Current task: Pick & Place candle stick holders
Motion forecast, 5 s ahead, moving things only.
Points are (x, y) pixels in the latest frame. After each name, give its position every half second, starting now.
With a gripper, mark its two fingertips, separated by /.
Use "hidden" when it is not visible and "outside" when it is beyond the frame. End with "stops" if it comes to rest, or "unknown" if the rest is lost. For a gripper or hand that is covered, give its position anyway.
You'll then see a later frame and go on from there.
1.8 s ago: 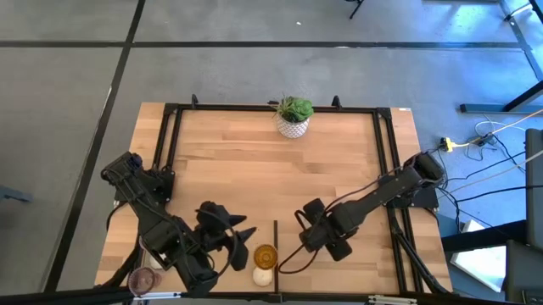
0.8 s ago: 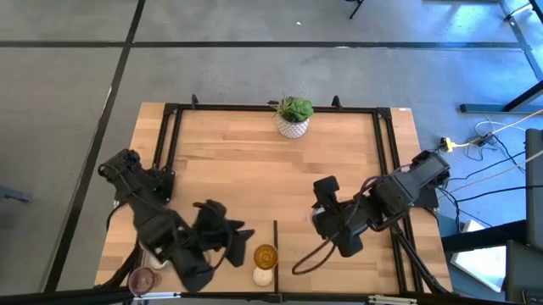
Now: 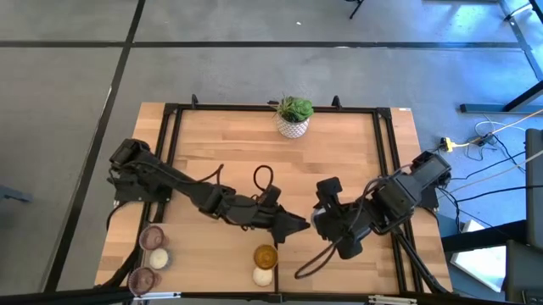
white candle in glass holder: (321, 219) (318, 210) hidden hidden hidden (256, 212) (243, 230) (237, 238) stops
robot's left gripper: (305, 220)/(310, 225) (308, 210)/(315, 214) (313, 199)/(319, 203) (313, 200)/(318, 203) (312, 202)/(314, 204) (273, 214)/(276, 217) (235, 238)/(239, 241) (237, 245)/(241, 246) (234, 244)/(240, 245) (233, 237)/(239, 240) (233, 235)/(242, 239)
robot's right gripper: (322, 231)/(315, 209) (318, 223)/(312, 201) (310, 214)/(306, 192) (303, 207)/(300, 185) (301, 214)/(297, 186) (307, 228)/(302, 199) (313, 227)/(310, 198) (311, 226)/(308, 196) (308, 225)/(307, 195) (306, 223)/(305, 193) (305, 222)/(304, 192)

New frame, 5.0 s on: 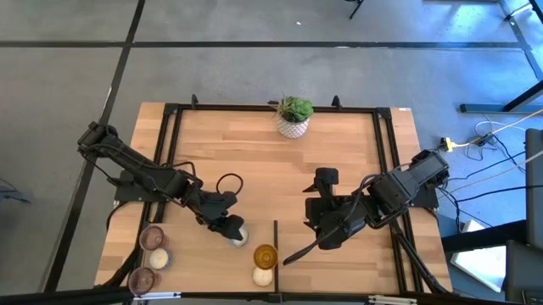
white candle in glass holder: (238, 236) (238, 238) (238, 239) (238, 240) (239, 240) (244, 238) (246, 239) (255, 236) (258, 236) stops
robot's left gripper: (233, 235)/(242, 239) (228, 239)/(238, 244) (217, 242)/(224, 248) (217, 241)/(217, 241) (225, 241)/(225, 241) (234, 235)/(234, 235) (232, 244)/(232, 244) (246, 241)/(246, 241) (247, 237)/(247, 237) (249, 235)/(249, 235) (250, 234)/(250, 234)
robot's right gripper: (305, 222)/(304, 192) (305, 220)/(304, 194) (304, 220)/(304, 194) (302, 222)/(302, 196) (301, 220)/(302, 194) (308, 214)/(314, 190) stops

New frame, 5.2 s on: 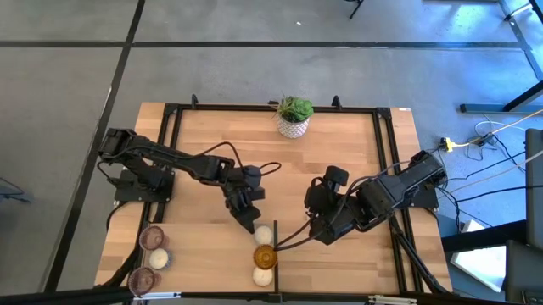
robot's left gripper: (253, 233)/(253, 233) (244, 226)/(244, 226) (252, 167)/(252, 167) (261, 182)/(261, 183) (279, 180)/(279, 180) (284, 138)/(284, 138) (280, 126)/(280, 126) (281, 118)/(281, 118) (285, 123)/(285, 123) (288, 124)/(288, 124) (294, 124)/(294, 124)
robot's right gripper: (307, 212)/(314, 189) (307, 213)/(314, 189) (313, 239)/(313, 222) (310, 270)/(309, 266) (318, 247)/(318, 246) (347, 222)/(347, 221) (357, 175)/(357, 175) (344, 181)/(344, 181) (337, 190)/(337, 190) (334, 186)/(334, 186) (334, 172)/(334, 172)

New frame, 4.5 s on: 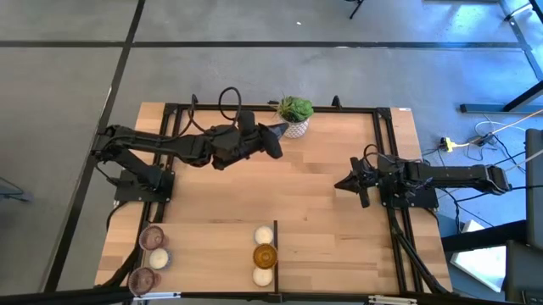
robot's left gripper: (288, 124)/(288, 124) (294, 124)/(294, 124) (294, 117)/(294, 117) (292, 118)/(292, 118) (274, 150)/(274, 150) (231, 165)/(231, 165) (215, 173)/(215, 173) (209, 172)/(209, 172) (214, 177)/(214, 177) (216, 176)/(216, 176) (217, 174)/(217, 174)
robot's right gripper: (334, 186)/(334, 186) (334, 172)/(334, 172) (341, 165)/(341, 165) stops

